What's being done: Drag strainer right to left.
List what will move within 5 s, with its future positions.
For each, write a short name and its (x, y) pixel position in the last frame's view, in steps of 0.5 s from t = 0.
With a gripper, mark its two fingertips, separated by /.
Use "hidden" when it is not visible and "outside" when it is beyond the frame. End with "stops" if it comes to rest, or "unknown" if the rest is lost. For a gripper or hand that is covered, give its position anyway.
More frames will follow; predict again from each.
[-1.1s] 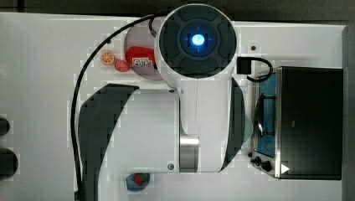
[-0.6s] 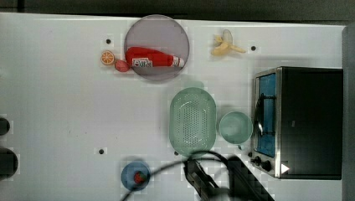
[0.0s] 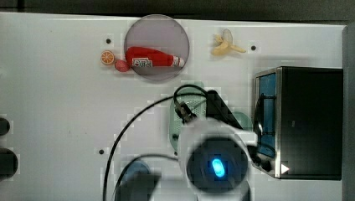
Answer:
green oval strainer: (193, 122) (193, 122) (193, 122) (192, 121) (182, 117) (163, 119) (141, 123) (123, 122) (108, 117) (90, 118) (84, 118)
gripper: (206, 142)/(186, 114) (194, 142)/(185, 118) (192, 127)/(188, 104) (180, 128)/(177, 106) (166, 127)/(163, 105) (147, 132)/(146, 109) (122, 133)/(122, 110) (104, 130)/(105, 107) (90, 125)/(90, 102) (79, 126)/(80, 104) (69, 128)/(71, 106)

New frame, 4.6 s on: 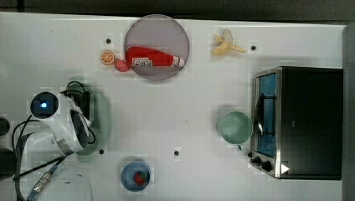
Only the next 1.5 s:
green oval strainer: (87, 118) (84, 118) (80, 117) (79, 117)
gripper: (78, 127)/(79, 105) (68, 127)/(69, 105) (67, 128)/(67, 106) (86, 121)/(78, 98)

